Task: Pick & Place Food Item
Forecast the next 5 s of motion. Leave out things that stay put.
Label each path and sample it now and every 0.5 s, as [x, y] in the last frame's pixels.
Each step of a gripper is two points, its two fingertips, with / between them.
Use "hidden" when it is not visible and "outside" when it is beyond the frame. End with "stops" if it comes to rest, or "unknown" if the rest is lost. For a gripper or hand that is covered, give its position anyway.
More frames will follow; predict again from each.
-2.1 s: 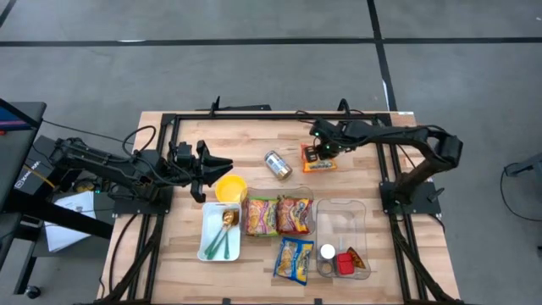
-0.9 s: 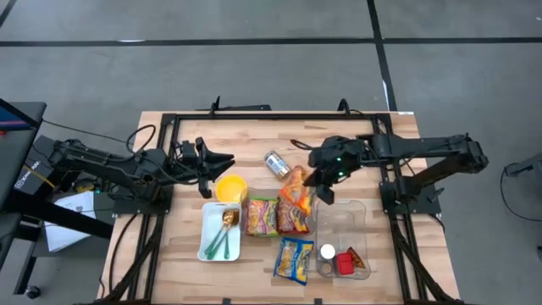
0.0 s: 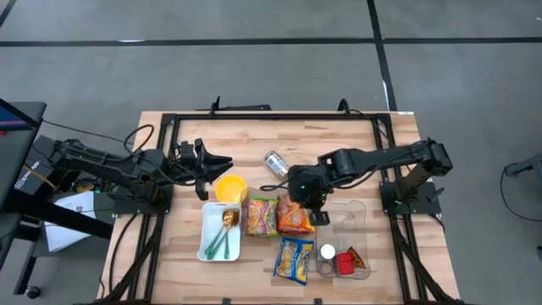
orange noodle packet: [294, 213] [287, 213] [280, 213] [273, 214] [264, 216] stops
robot's right gripper: [300, 206]/[300, 206] [295, 208]/[295, 208] [286, 206]/[286, 206] [272, 208]/[272, 208] [266, 212]/[266, 212] [261, 214]/[261, 214] [263, 214]/[262, 212] [265, 210]/[264, 200] [280, 222]/[281, 211] [296, 256]/[297, 243] [305, 265]/[305, 252]

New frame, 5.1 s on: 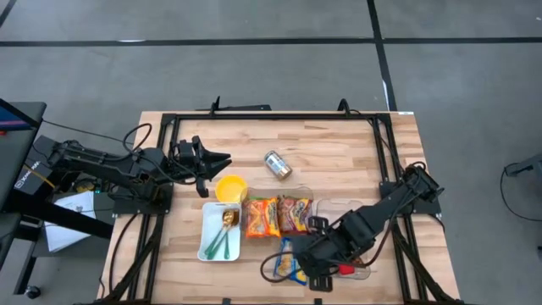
robot's right gripper: [306, 266]/[306, 253] [305, 261]/[305, 248] [302, 263]/[301, 250] [296, 264]/[295, 251] [296, 266]/[295, 253] [294, 274]/[293, 262] [291, 270]/[290, 258] [291, 270]/[292, 259] [295, 268]/[295, 257] [292, 261]/[292, 251] [291, 270]/[292, 260]

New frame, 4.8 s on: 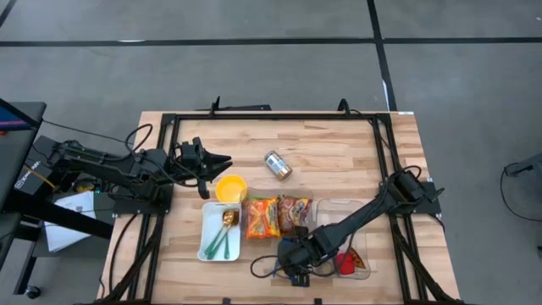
blue noodle packet: [293, 260] [290, 262] [291, 262] [292, 262] [295, 260] [301, 254] [297, 241] [293, 228] [296, 222] stops
robot's right gripper: [291, 266]/[292, 255] [289, 268]/[290, 259] [293, 263]/[293, 263] [295, 260]/[295, 260] [297, 260]/[297, 260] [302, 255]/[302, 255] [298, 239]/[298, 239] [291, 224]/[291, 224] [296, 216]/[296, 216] stops

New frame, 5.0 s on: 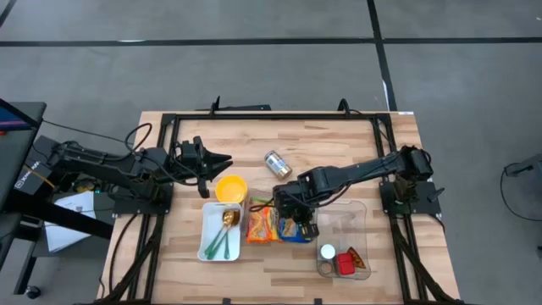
robot's left gripper: [232, 157]/[233, 161] [232, 157]/[233, 161] [232, 157]/[233, 161] [229, 146]/[230, 151] [231, 147]/[231, 151] [230, 141]/[231, 146] [228, 137]/[230, 142] stops
robot's right gripper: [295, 219]/[295, 219] [296, 219]/[294, 212] [308, 221]/[305, 208] [323, 192]/[326, 183] [329, 181]/[332, 173] [328, 179]/[331, 171] [321, 168]/[325, 162] [296, 159]/[304, 148] [285, 161]/[296, 152] [280, 169]/[290, 160] [279, 178]/[289, 168]

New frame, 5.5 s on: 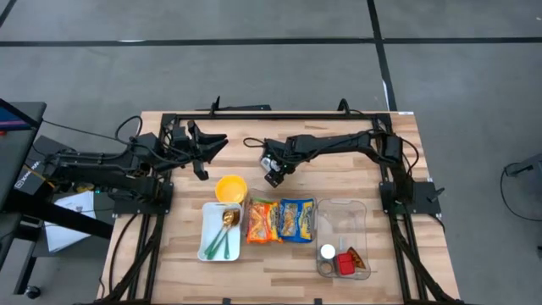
spice jar with silver lid: [272, 167] [276, 168] [281, 171] [282, 179] [282, 177] stops
robot's right gripper: [277, 178]/[286, 168] [278, 177]/[287, 167] [279, 171]/[287, 160] [276, 165]/[284, 154] [282, 169]/[289, 158] [277, 178]/[289, 164] [278, 180]/[289, 162] [275, 183]/[287, 166] [274, 188]/[285, 171] [279, 191]/[289, 174] [278, 190]/[288, 175]

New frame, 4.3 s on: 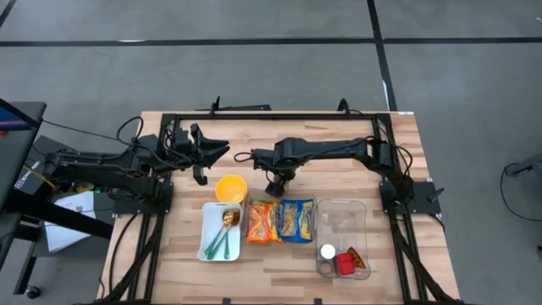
spice jar with silver lid: [280, 174] [280, 174] [280, 174] [288, 164] hidden hidden hidden hidden hidden hidden hidden
robot's right gripper: [277, 188]/[288, 171] [277, 191]/[287, 174] [280, 188]/[287, 176] [288, 175]/[296, 163] [306, 168]/[315, 156] [328, 193]/[340, 183] [341, 220]/[355, 213] [340, 236]/[355, 229] [341, 235]/[356, 228] [340, 237]/[354, 231] [339, 239]/[353, 232]

